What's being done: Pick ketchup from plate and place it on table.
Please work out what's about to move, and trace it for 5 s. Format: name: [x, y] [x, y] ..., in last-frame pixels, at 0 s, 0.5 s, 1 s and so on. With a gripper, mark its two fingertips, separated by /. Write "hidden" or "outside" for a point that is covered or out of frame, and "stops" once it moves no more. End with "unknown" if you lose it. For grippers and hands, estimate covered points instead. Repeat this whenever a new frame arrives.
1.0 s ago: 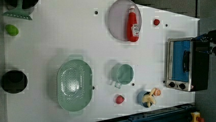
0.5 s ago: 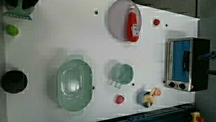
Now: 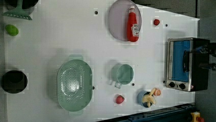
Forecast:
red ketchup bottle: [133, 26] [133, 26] [133, 26] [133, 26] [133, 25] [134, 24] [134, 23] [135, 24] [153, 28] [182, 36] [168, 53]
robot gripper: [190, 52]/[199, 65] [168, 43]/[178, 54] [154, 41]/[165, 47] [145, 35]/[156, 39] [138, 31]/[149, 34] [134, 29]/[143, 31] [130, 26]/[138, 28] [129, 26]/[137, 27] [147, 30]/[154, 31] [174, 37]/[181, 38] [161, 53]/[168, 55]

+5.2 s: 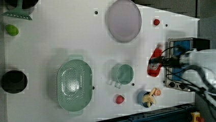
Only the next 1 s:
red ketchup bottle: [155, 62] [144, 66] [141, 63]
robot gripper: [149, 61]/[157, 63] [142, 64]/[150, 66] [142, 58]/[151, 63]

